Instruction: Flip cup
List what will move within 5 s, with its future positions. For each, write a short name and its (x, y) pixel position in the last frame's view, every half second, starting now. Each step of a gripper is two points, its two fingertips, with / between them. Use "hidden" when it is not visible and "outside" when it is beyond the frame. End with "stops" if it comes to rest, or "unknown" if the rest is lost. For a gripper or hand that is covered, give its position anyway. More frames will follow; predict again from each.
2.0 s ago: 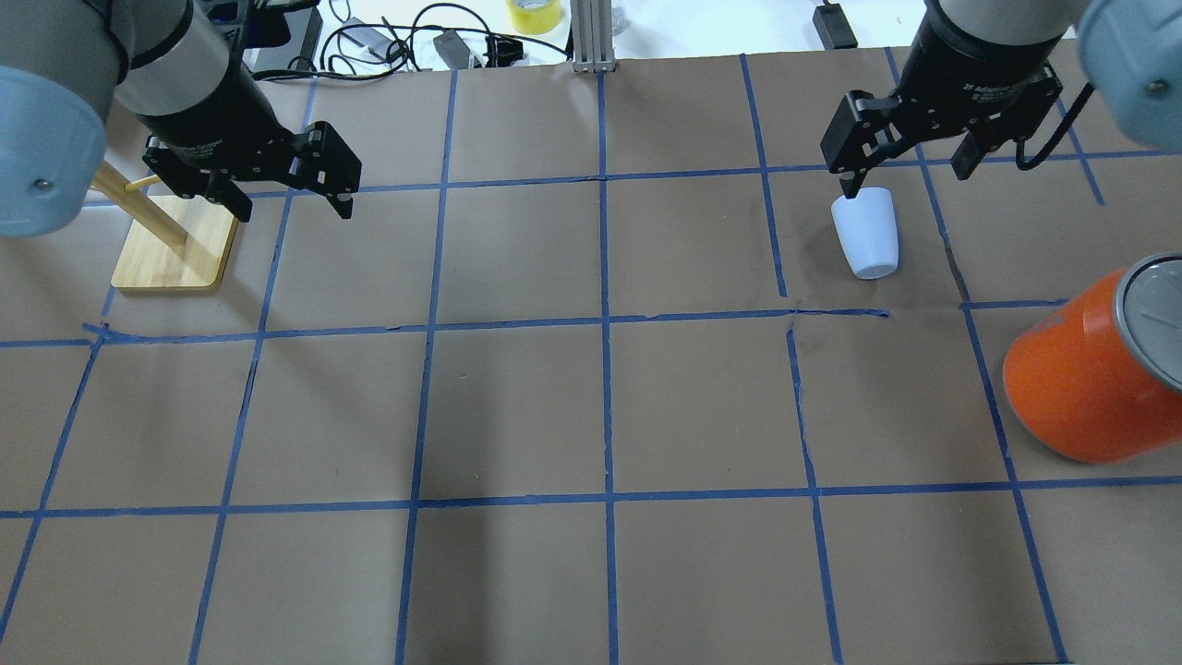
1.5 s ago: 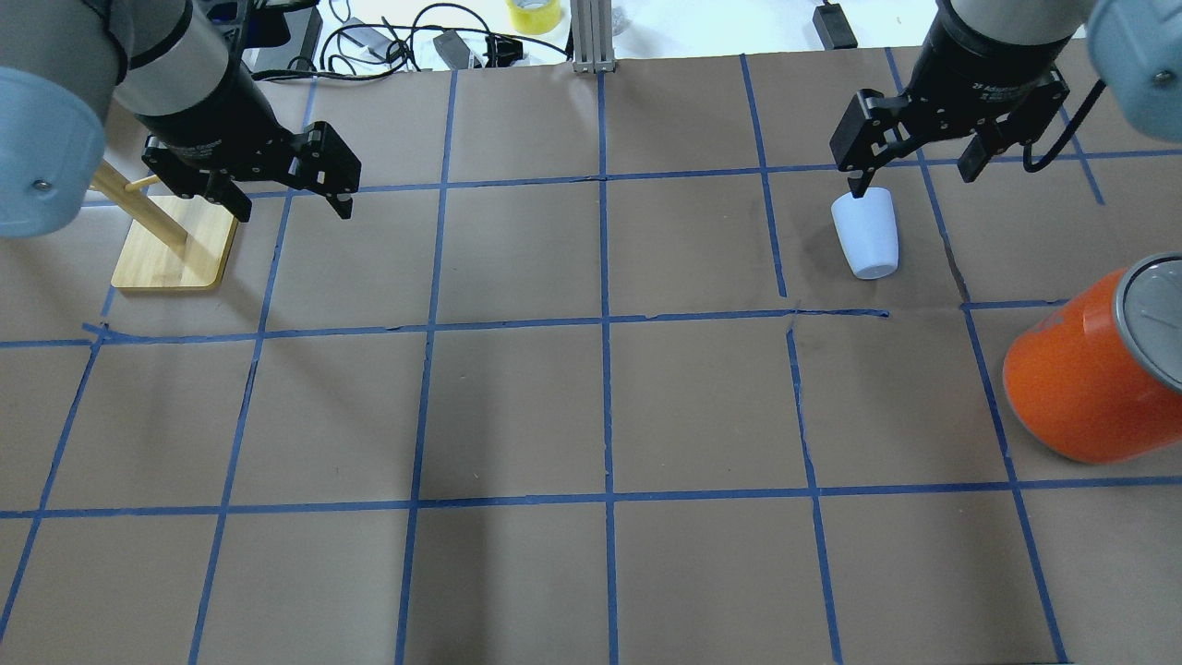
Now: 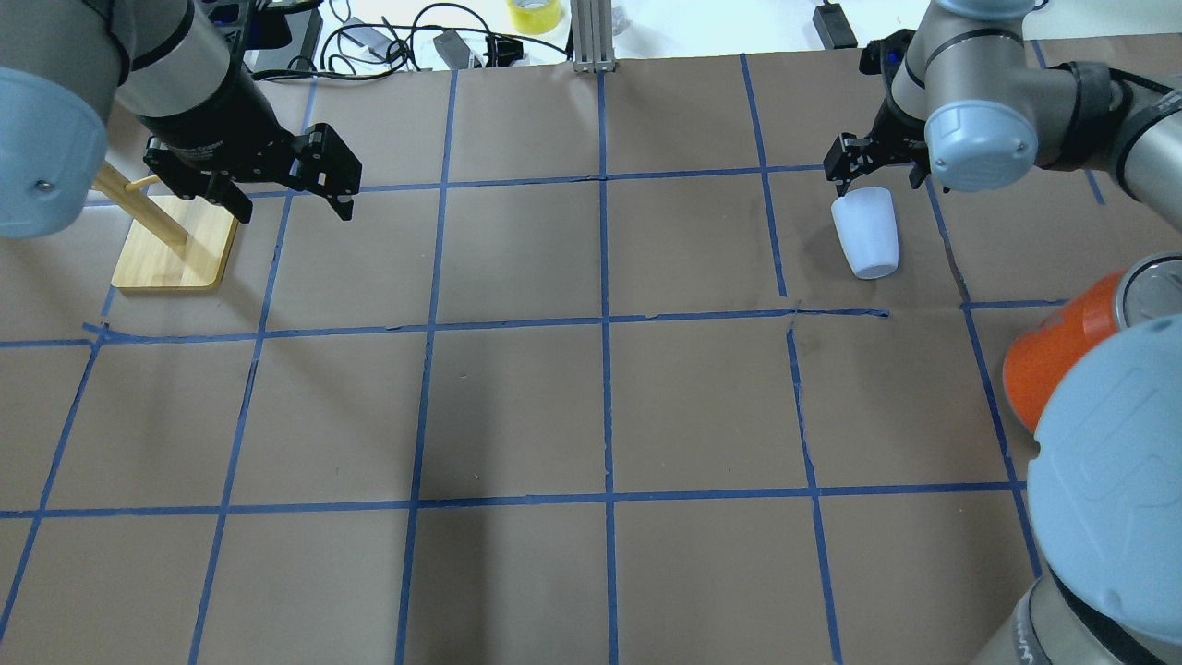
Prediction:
pale blue cup: (866, 233) (866, 233) (865, 232) (850, 222) (835, 213) (785, 214) (682, 233) (590, 256) (561, 283) hidden (552, 299)
robot's left gripper: (254, 216)/(346, 213) (255, 218)/(347, 214) (256, 218)/(348, 215) (256, 218)/(348, 215) (255, 218)/(347, 215) (240, 214)/(334, 212) (229, 208)/(324, 207) stops
robot's right gripper: (844, 189)/(912, 182) (836, 204)/(900, 198) (832, 213)/(895, 208) (832, 221)/(892, 217) (828, 207)/(882, 202) (741, 190)/(795, 180) (640, 205)/(689, 178) (547, 262)/(578, 215) (526, 303)/(539, 249) (533, 323)/(543, 271) (535, 325)/(543, 273)

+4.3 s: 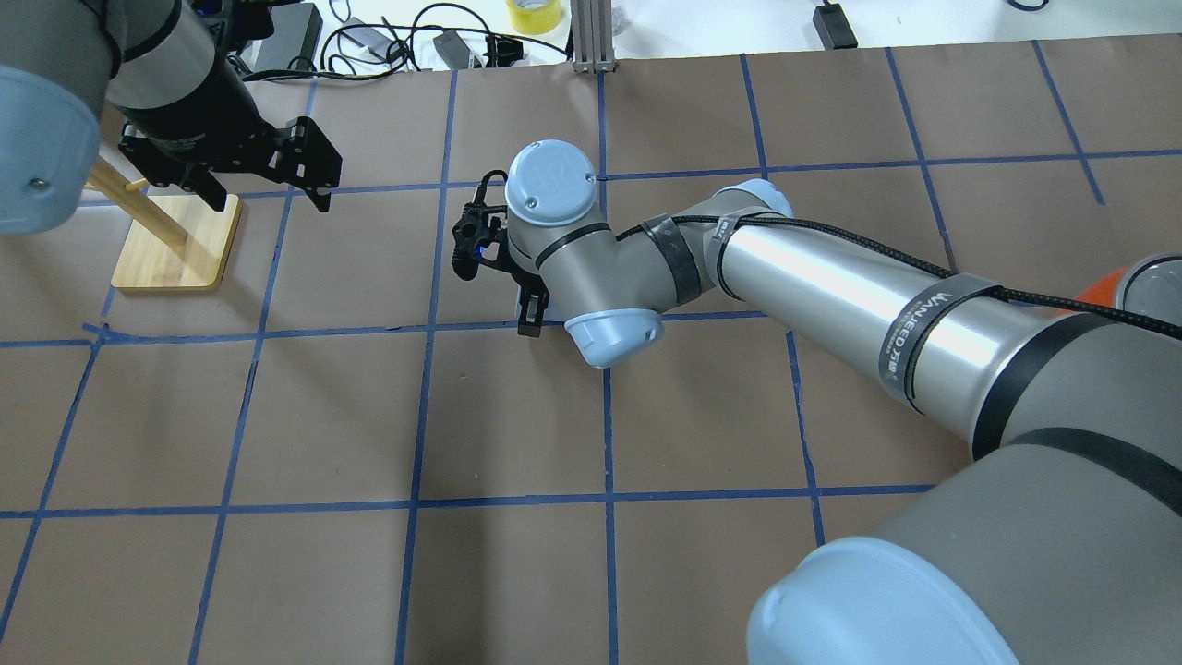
robot's left gripper: (228, 204)/(323, 204) (228, 204)/(323, 204) (230, 206)/(324, 206) (233, 205)/(327, 203) (247, 214)/(337, 211) (366, 215)/(437, 196) (439, 239)/(497, 215) (474, 275)/(529, 253) (504, 286)/(558, 266) (526, 288)/(577, 270) (549, 280)/(567, 274)
robot's right gripper: (532, 319)/(542, 268) (535, 326)/(543, 274) (535, 315)/(545, 254) (557, 270)/(575, 205) (677, 211)/(721, 153) (776, 199)/(852, 154) (831, 201)/(929, 175) (856, 192)/(962, 178) (855, 189)/(961, 178) (850, 174)/(952, 171) (852, 173)/(954, 171)

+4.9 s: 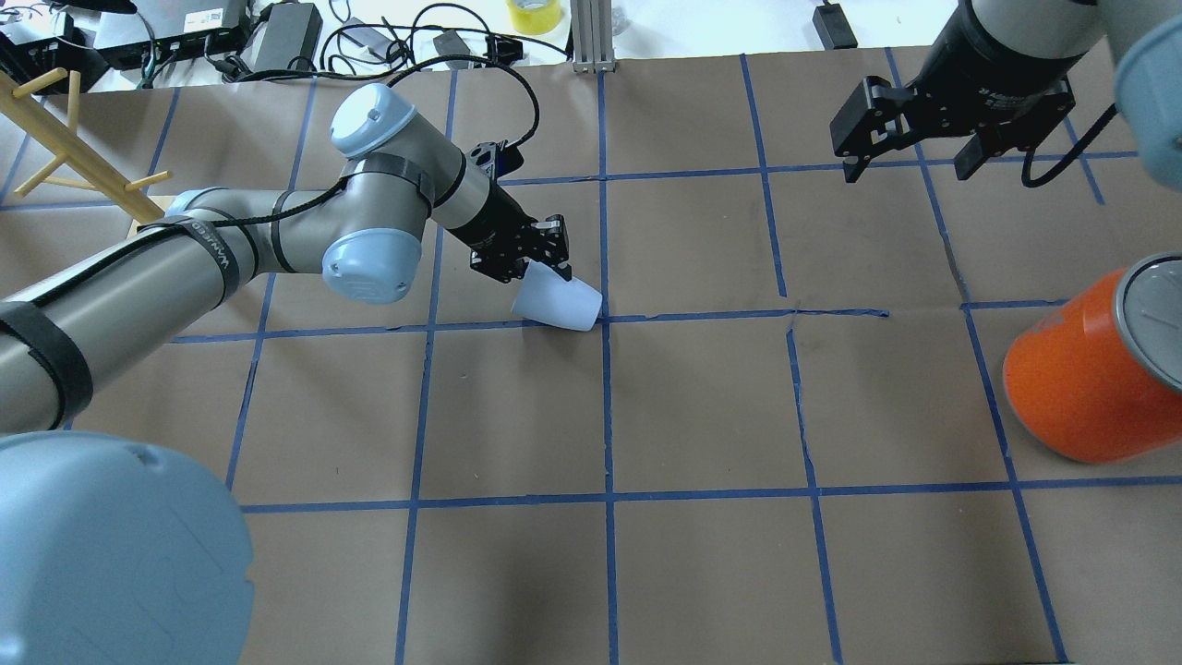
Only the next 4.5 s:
pale blue cup: (558, 299) (520, 271) (479, 241) (413, 194) (366, 182) (342, 205) (347, 213) stops
robot's left gripper: (547, 282)/(570, 274) (535, 266)/(551, 261) (501, 217)/(506, 217) (440, 158)/(444, 158) (382, 158)/(387, 159) (361, 185)/(365, 186) (367, 196)/(372, 197) (357, 199)/(387, 202) (309, 173)/(377, 178) (254, 188)/(338, 183)

